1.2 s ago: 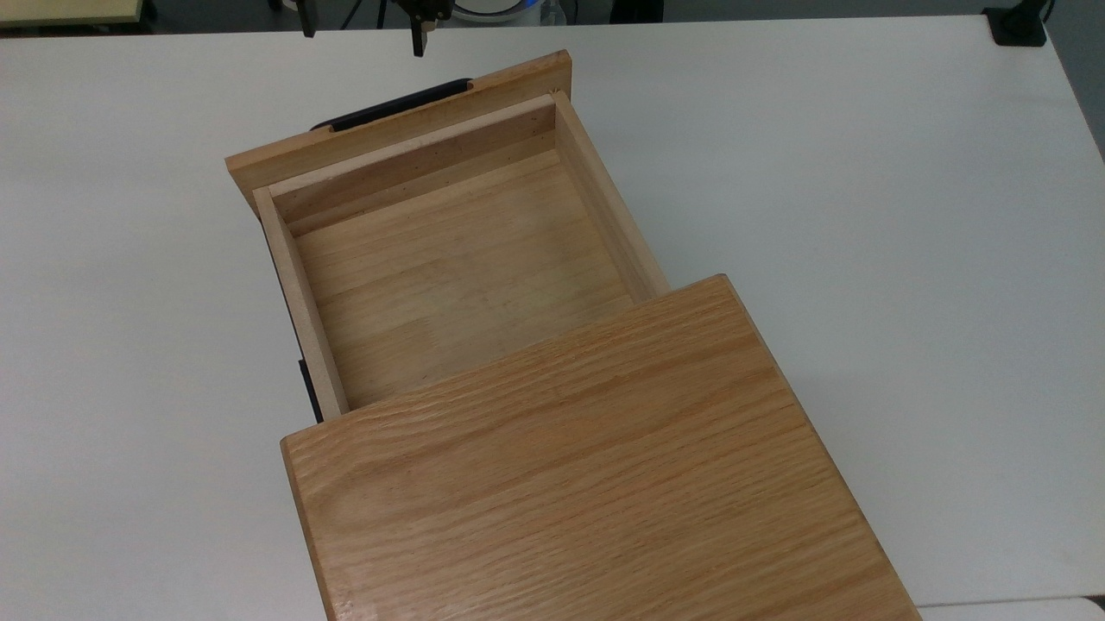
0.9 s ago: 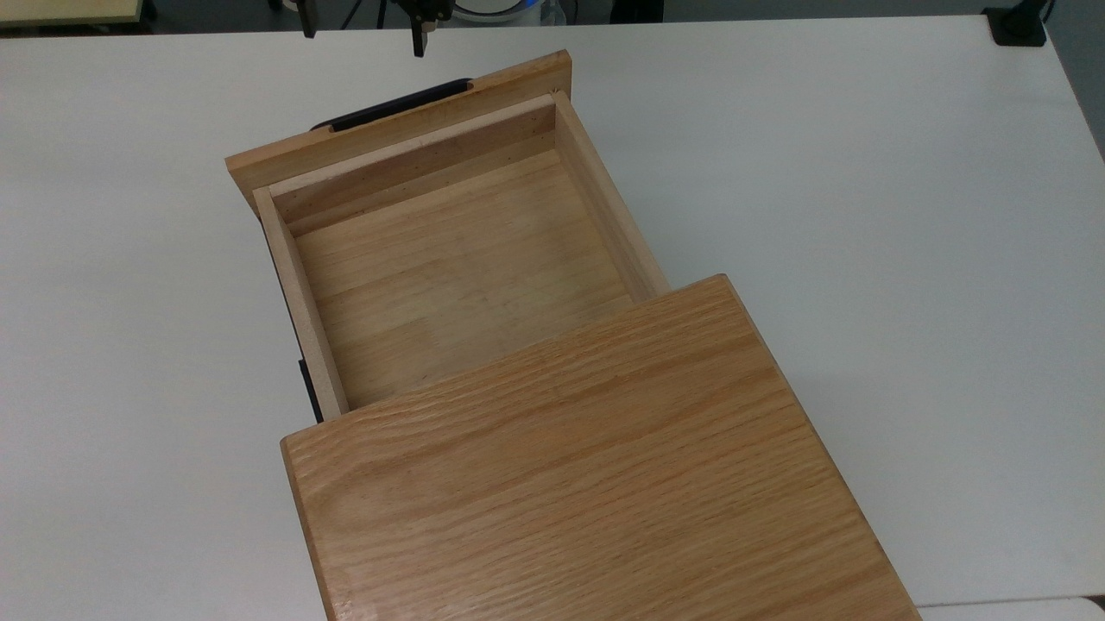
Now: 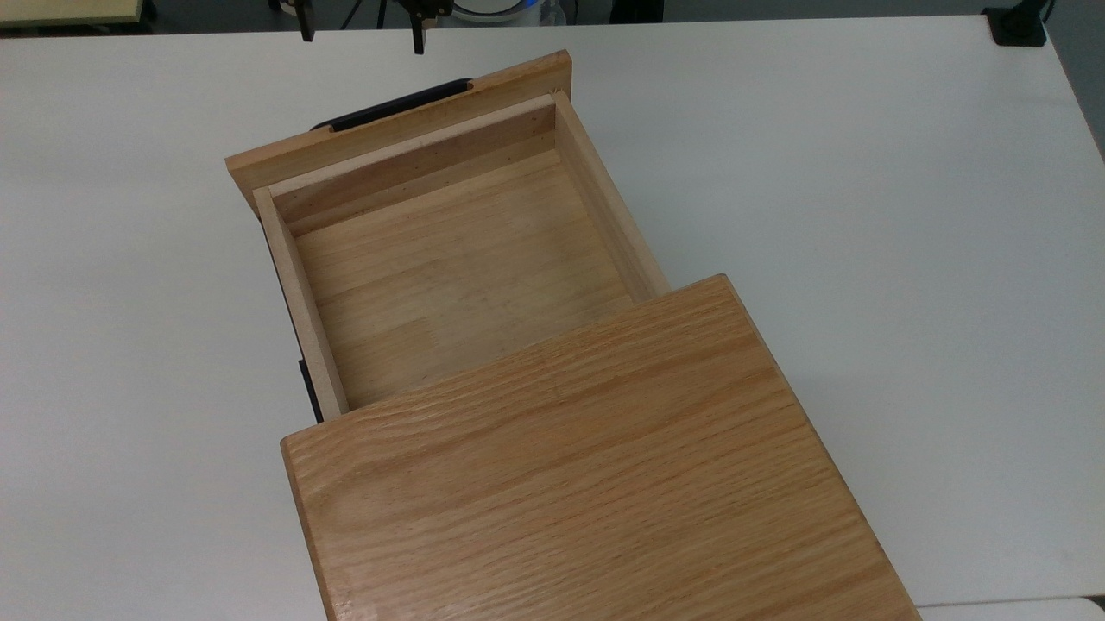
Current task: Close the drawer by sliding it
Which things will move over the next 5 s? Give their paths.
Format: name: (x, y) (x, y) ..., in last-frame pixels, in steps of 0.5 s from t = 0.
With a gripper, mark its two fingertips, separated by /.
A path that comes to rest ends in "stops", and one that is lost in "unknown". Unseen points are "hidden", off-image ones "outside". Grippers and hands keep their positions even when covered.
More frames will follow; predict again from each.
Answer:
wooden drawer with black handle: (463, 257) (463, 257) (463, 257) (473, 282) (491, 328) (530, 420) (562, 498) (572, 521) stops
black two-finger gripper: (307, 38)/(420, 52) (311, 56)/(416, 43) (371, 83)/(397, 78) (399, 126)/(411, 124) (424, 186)/(433, 184) (457, 269)/(466, 268) (487, 326)/(498, 326) (494, 348)/(504, 348) (475, 260)/(484, 260) (450, 114)/(462, 114) outside

